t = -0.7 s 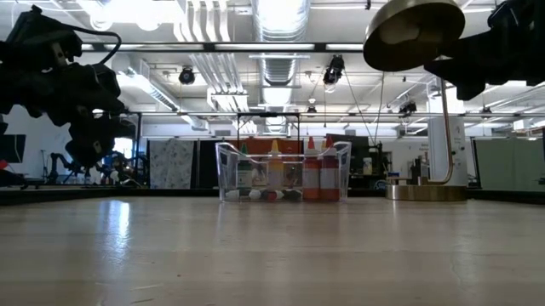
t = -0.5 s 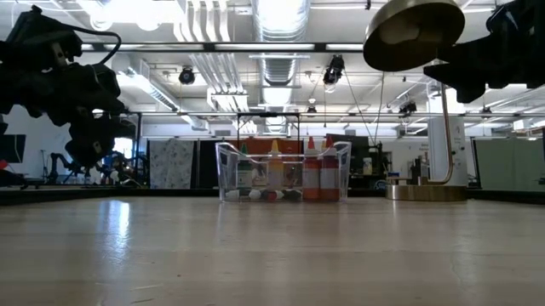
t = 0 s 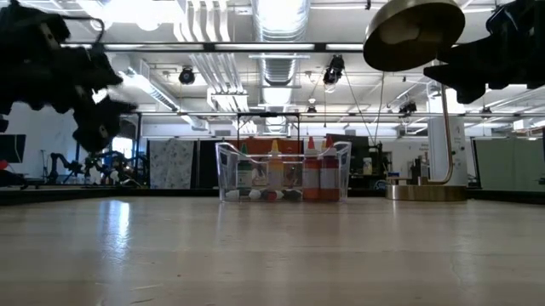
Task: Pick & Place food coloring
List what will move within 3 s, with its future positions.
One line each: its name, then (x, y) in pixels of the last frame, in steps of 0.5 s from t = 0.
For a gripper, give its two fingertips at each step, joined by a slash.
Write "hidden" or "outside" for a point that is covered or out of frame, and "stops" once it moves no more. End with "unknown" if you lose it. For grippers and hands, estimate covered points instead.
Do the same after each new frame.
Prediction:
robot's left gripper: (130, 99)/(121, 79) (102, 47)/(82, 21) (118, 59)/(103, 36) (119, 68)/(104, 46) stops
robot's right gripper: (434, 60)/(423, 74) (434, 65)/(422, 79) (421, 76)/(416, 87) stops

